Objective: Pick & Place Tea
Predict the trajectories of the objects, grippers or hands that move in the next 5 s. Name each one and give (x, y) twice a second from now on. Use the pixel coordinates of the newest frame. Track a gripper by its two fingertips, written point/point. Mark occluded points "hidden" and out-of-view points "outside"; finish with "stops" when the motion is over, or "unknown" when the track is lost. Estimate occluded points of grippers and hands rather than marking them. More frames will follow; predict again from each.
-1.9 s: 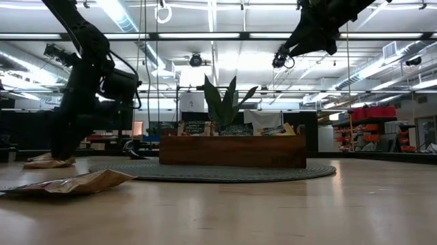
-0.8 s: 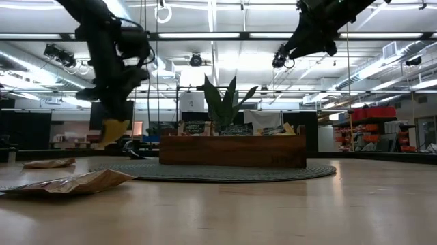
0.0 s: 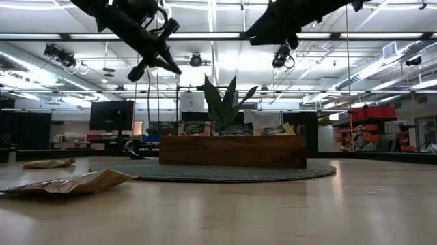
robot's left gripper: (181, 73)/(181, 73) (178, 81)/(179, 80) (176, 120)/(179, 117) (174, 143)/(172, 146) (180, 147)/(176, 151) (182, 153)/(178, 157) (183, 158)/(181, 160) (179, 160)/(179, 160) (181, 150)/(181, 150) (185, 143)/(185, 143) (186, 136)/(186, 136)
robot's right gripper: (246, 36)/(250, 43) (246, 53)/(250, 61) (250, 60)/(255, 68) (254, 67)/(261, 74) (256, 69)/(263, 76) (257, 70)/(264, 77) (256, 70)/(264, 77) (256, 69)/(264, 77) (257, 71)/(264, 78) (253, 73)/(260, 80) (234, 99)/(239, 100)

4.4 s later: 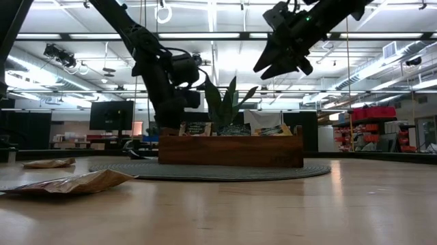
yellow tea packet: hidden hidden hidden (195, 126) (199, 122) (204, 118) (209, 115) (221, 100) (247, 68) (272, 67) (272, 100)
robot's left gripper: (183, 147)/(183, 147) (185, 137)/(185, 137) (187, 135)/(187, 135) (199, 121)/(199, 121) (196, 123)/(196, 123) (205, 115)/(205, 115) (209, 108)/(209, 108) (209, 92)/(210, 90) (218, 37)/(218, 32) (217, 25)/(218, 19) (223, 21)/(224, 16)
robot's right gripper: (254, 71)/(261, 78) (238, 94)/(243, 96) (214, 106)/(218, 105) (202, 117)/(205, 115) (206, 120)/(209, 119) (208, 122)/(210, 122) (211, 125)/(212, 125) (223, 109)/(223, 109) (249, 65)/(249, 65) (277, 68)/(277, 68) (274, 99)/(274, 99)

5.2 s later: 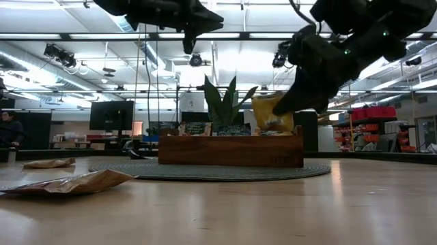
yellow tea packet: (272, 114) (271, 124) (270, 135) (270, 139) stops
robot's left gripper: (222, 25)/(223, 19) (214, 17)/(214, 12) (213, 16)/(213, 10) (212, 17)/(212, 12) (203, 21)/(203, 19) (152, 34)/(152, 34) (110, 59)/(110, 58) (83, 89)/(83, 87) (90, 112)/(93, 96) (77, 99)/(69, 72) outside
robot's right gripper: (274, 113)/(274, 113) (275, 131)/(275, 131) (268, 123)/(271, 127) (274, 101)/(278, 105) (278, 71)/(280, 78) (284, 60)/(284, 60) (285, 60)/(285, 60) (287, 64)/(287, 64) (289, 66)/(289, 66) (293, 71)/(293, 72) (296, 74)/(296, 75)

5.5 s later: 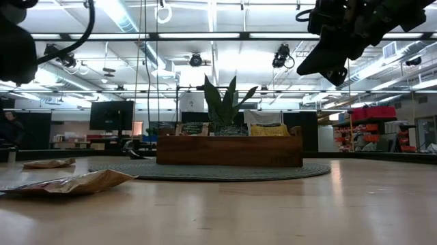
dark tea packet: hidden hidden hidden hidden hidden (43, 140) (181, 113) (242, 88) (256, 67) (270, 46) (271, 44)
robot's left gripper: outside outside outside outside outside outside (164, 118)/(164, 118) (230, 92)/(230, 92) (250, 67)/(250, 67) (256, 56)/(256, 56) (256, 56)/(256, 55)
robot's right gripper: (299, 72)/(299, 72) (302, 71)/(302, 71) (304, 70)/(304, 70) (304, 71)/(304, 71) (304, 73)/(304, 73) (298, 64)/(298, 64) (293, 53)/(293, 55) (289, 38)/(289, 58) (279, 29)/(281, 54) (277, 37)/(279, 52) (279, 43)/(279, 43)

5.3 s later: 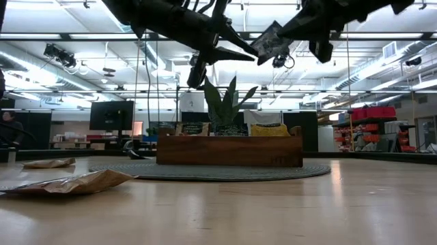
dark tea packet: (271, 43) (274, 25) (260, 38) (241, 59) (228, 84) (229, 112) (230, 128) (229, 134) stops
robot's left gripper: (254, 59)/(257, 53) (246, 52)/(249, 44) (207, 12)/(210, 5) outside (150, 0)/outside (148, 3)/outside (149, 3)/outside (149, 3)/outside (144, 11)/(146, 6) (135, 34)/(136, 26) (93, 92)/(98, 85)
robot's right gripper: (278, 36)/(278, 36) (283, 17)/(283, 17) (276, 25)/(276, 25) (249, 38)/(249, 38) (233, 76)/(233, 76) (232, 104)/(232, 104) (233, 122)/(233, 122) (231, 121)/(231, 122) (237, 118)/(238, 123) (216, 65)/(218, 72) (207, 32)/(208, 41)

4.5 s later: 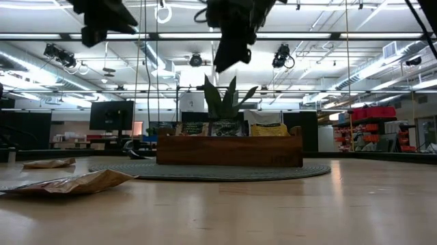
tan tea packet: (49, 163) (49, 163) (49, 163) (49, 163) (49, 163) (48, 163) (47, 164) (47, 164) (46, 164) (52, 158) (83, 146)
robot's left gripper: (135, 34)/(136, 26) (93, 92)/(98, 85) (49, 132)/(61, 127) (15, 157)/(46, 148) (20, 169)/(48, 160) (26, 170)/(32, 169) (54, 147)/(55, 147) (49, 151)/(62, 144) (38, 170)/(47, 169) (50, 164)/(51, 164) (98, 124)/(98, 124)
robot's right gripper: (216, 65)/(218, 72) (207, 32)/(208, 41) (202, 21)/(203, 32) (201, 19)/(202, 30) (201, 20)/(202, 30) (201, 25)/(203, 34) (201, 27)/(203, 36) (201, 26)/(203, 35) (202, 27)/(205, 37) (202, 30)/(205, 39) (196, 21)/(199, 31)

